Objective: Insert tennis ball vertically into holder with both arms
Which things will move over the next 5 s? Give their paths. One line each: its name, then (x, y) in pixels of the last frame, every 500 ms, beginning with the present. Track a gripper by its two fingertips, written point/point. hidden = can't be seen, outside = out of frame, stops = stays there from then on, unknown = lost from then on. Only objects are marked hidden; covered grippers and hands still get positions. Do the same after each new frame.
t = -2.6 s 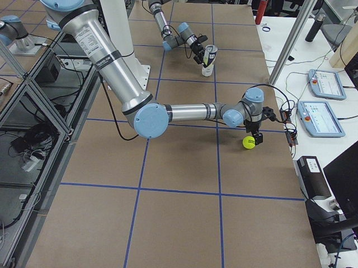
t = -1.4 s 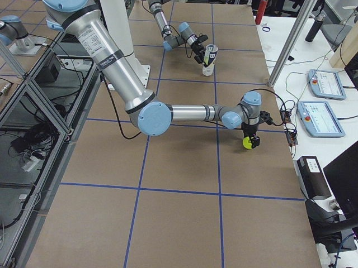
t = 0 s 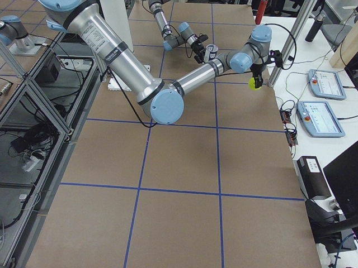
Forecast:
yellow tennis ball: (255, 84) (240, 65) (226, 47) (217, 39) (215, 42) (212, 51) (209, 62) (206, 70) stops
robot's right gripper: (254, 79)/(257, 88) (237, 43)/(237, 52) (223, 29)/(222, 38) (216, 36)/(216, 44) (214, 39)/(214, 47) (214, 38)/(214, 48) (214, 35)/(214, 47) (215, 35)/(215, 47) stops

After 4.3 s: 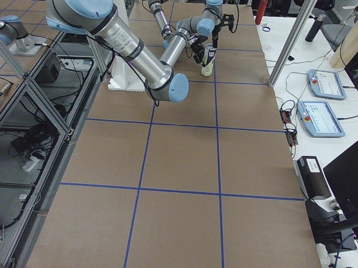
robot's left gripper: (212, 62)/(204, 67) (212, 62)/(204, 67) (211, 62)/(203, 67) (208, 58)/(201, 63) (207, 57)/(200, 62) (204, 53)/(196, 58) (206, 36)/(199, 40) (213, 16)/(210, 20) (218, 1)/(215, 6) outside/(213, 3) outside/(210, 2)
robot's right gripper: (215, 36)/(215, 48) (216, 37)/(216, 49) (217, 37)/(216, 49) (217, 38)/(216, 50) (217, 38)/(216, 50) (216, 40)/(216, 52) (222, 67)/(224, 79) (227, 101)/(232, 113) (227, 132)/(235, 147) (221, 152)/(228, 169) (218, 164)/(224, 182)

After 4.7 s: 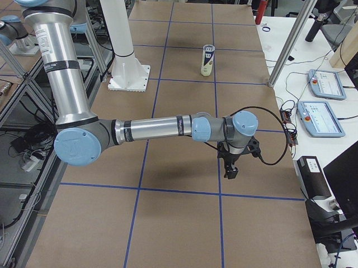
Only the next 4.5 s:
robot's left gripper: outside/(211, 3) outside/(210, 0) outside outside stops
robot's right gripper: (220, 158)/(226, 176) (216, 167)/(222, 186) (208, 175)/(212, 195) (201, 178)/(204, 198) (203, 170)/(204, 190) (203, 165)/(203, 185) stops

